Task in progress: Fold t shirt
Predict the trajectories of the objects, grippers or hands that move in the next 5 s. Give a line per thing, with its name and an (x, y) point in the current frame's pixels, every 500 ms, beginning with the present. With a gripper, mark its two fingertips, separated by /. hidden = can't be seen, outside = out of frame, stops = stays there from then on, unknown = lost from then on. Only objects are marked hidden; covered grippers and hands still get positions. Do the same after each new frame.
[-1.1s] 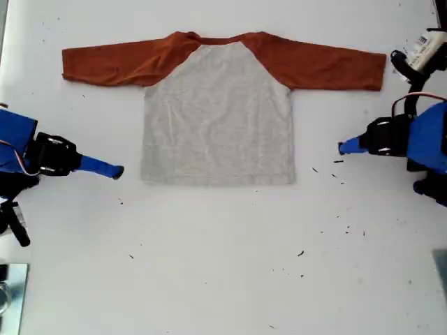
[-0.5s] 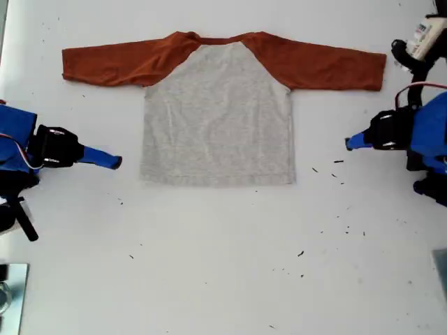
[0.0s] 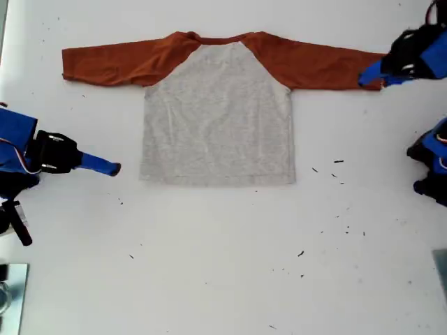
left gripper: (119, 168)/(115, 173) (119, 168)/(115, 173) (119, 168)/(115, 173) (119, 168)/(115, 173) (119, 168)/(115, 173) (120, 165)/(116, 170) (113, 143)/(107, 149) (101, 97)/(87, 108) (94, 48)/(67, 66) (99, 61)/(73, 69) (94, 50)/(89, 54)
right gripper: (360, 82)/(383, 84) (354, 44)/(397, 51) (351, 63)/(386, 66) (371, 35)/(380, 38) (251, 84)/(256, 89) (295, 103)/(301, 107) (343, 119)/(346, 124) (346, 121)/(348, 126) (344, 115)/(346, 121) (343, 117)/(345, 122) (342, 119)/(344, 124)

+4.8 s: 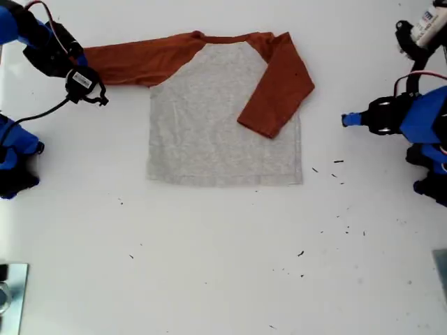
gray t-shirt with rust sleeves: (212, 105) (220, 107) (231, 114) (231, 114) (231, 114) (231, 114) (233, 117) (236, 123) (240, 128) (239, 127) (234, 115)
left gripper: (85, 66)/(81, 70) (115, 33)/(108, 37) (250, 91)/(216, 95) (188, 103)/(168, 108) (126, 116)/(120, 122) (138, 142)/(113, 147) (156, 162)/(126, 166) (169, 174)/(152, 178) (183, 186)/(177, 190) (183, 163)/(178, 167) (176, 94)/(158, 108)
right gripper: (342, 119)/(344, 124) (342, 119)/(344, 124) (342, 119)/(344, 124) (342, 119)/(344, 124) (342, 119)/(344, 124) (296, 135)/(316, 130) (275, 149)/(299, 143) (282, 162)/(296, 160) (288, 174)/(293, 177) (285, 141)/(289, 145) (286, 65)/(299, 75)

